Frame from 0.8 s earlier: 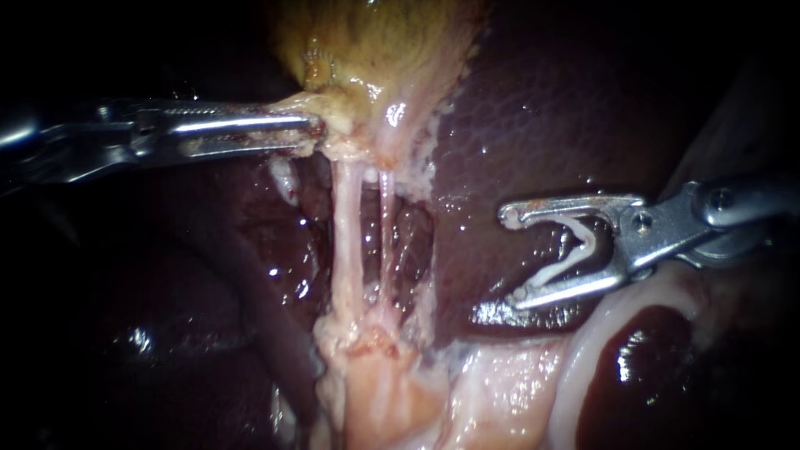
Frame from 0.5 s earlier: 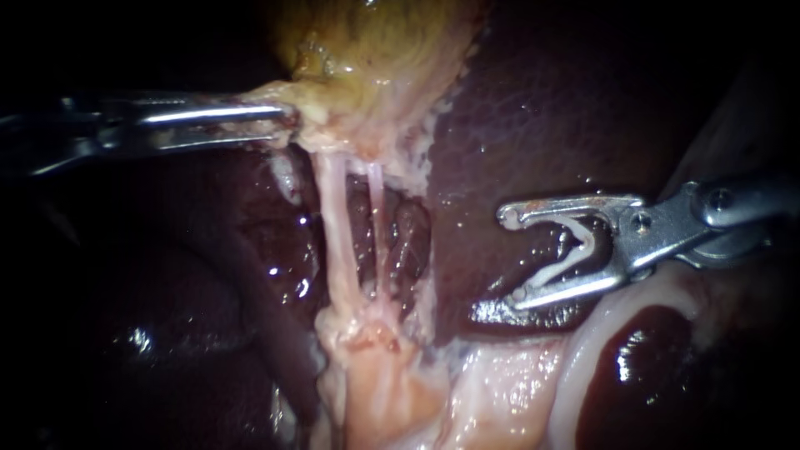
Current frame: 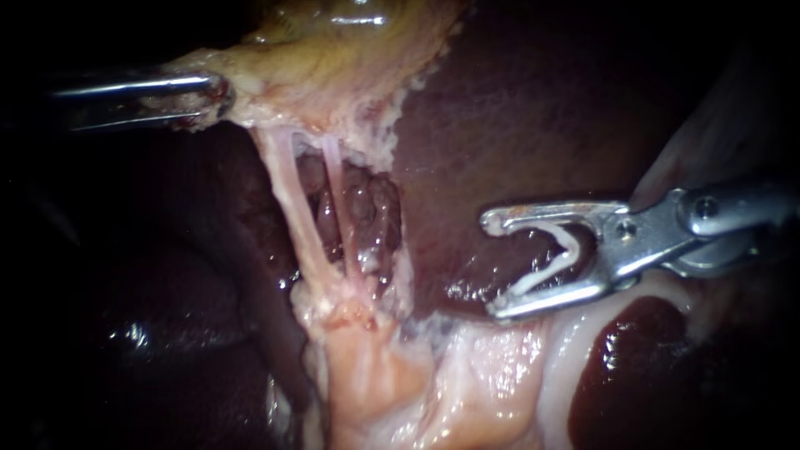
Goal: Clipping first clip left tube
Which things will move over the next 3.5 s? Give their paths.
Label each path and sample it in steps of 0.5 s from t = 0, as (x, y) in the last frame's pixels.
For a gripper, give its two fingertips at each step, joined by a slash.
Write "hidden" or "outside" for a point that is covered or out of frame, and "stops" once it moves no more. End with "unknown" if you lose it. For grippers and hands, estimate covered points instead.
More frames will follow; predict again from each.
white surgical clip: (542, 260) (441, 266) (381, 289) (357, 280) (321, 297) (296, 338) (287, 354) (284, 351)
yellowish gallbladder: (340, 63) (346, 66) (346, 67) (346, 68) (347, 71) (347, 76) stops
thick pale tissue tube: (296, 211) (300, 216) (300, 216) (302, 218) (296, 226) (286, 248) (282, 259) (282, 259)
thin pink tissue tube: (341, 212) (346, 217) (346, 217) (346, 218) (345, 224) (341, 240) (339, 248) (339, 249)
left gripper: (228, 85)/(225, 108) (236, 91)/(232, 115) (236, 93)/(232, 115) (238, 93)/(234, 117) (241, 97)/(237, 120) (242, 110)/(237, 133) (241, 116)/(236, 140) (241, 116)/(236, 140)
right gripper: (482, 222)/(492, 315) (385, 230)/(374, 321) (332, 252)/(316, 339) (318, 244)/(301, 326) (280, 265)/(266, 346) (248, 310)/(238, 391) (238, 336)/(232, 387) (234, 342)/(231, 365)

